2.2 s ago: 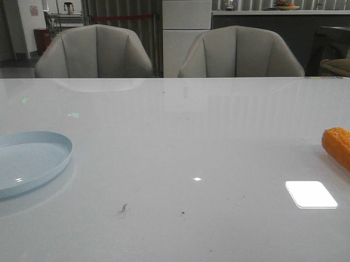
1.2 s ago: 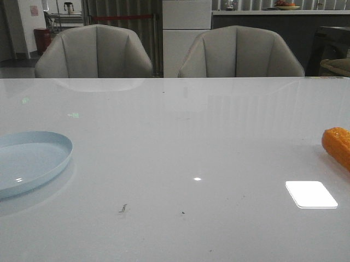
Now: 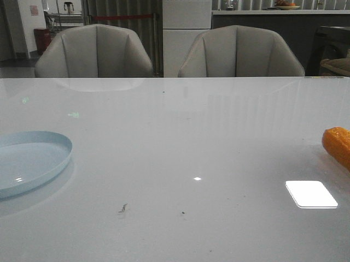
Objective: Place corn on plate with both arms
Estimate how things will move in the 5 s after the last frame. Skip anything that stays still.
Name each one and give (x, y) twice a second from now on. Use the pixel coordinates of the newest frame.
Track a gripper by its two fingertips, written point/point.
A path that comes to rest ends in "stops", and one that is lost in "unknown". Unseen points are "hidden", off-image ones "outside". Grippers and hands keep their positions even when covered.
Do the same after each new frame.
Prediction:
light blue plate: (11, 165) (11, 165) (11, 165) (11, 165) (11, 165) (15, 157) (38, 113) (92, 99) (152, 129) (158, 164) (156, 172)
robot's left gripper: outside outside outside outside outside outside outside (39, 81)/(46, 79) (107, 131)/(113, 129) (101, 171)/(121, 165) (107, 106)/(130, 102)

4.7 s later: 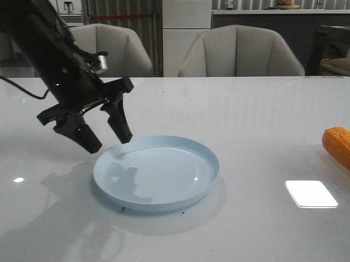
orange corn cob: (348, 151) (348, 151) (348, 151) (348, 151) (348, 151) (348, 151) (349, 151) (349, 148) (308, 81) (202, 71) (179, 136)
robot's left gripper: (103, 158)/(128, 150) (90, 54)/(112, 55) outside outside outside stops
robot's right gripper: outside outside outside outside (349, 80)/outside (322, 138)/outside (328, 158)/outside (328, 157)/outside (277, 83)/(304, 80) (159, 54)/(188, 64) (139, 133)/(167, 136)

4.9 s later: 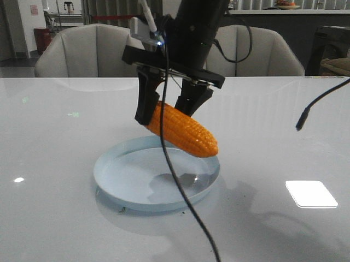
orange corn cob: (180, 130) (173, 154) (172, 163) stops
robot's right gripper: (139, 126)/(168, 130) (138, 147)/(169, 149) (139, 129)/(170, 131) outside outside outside outside stops

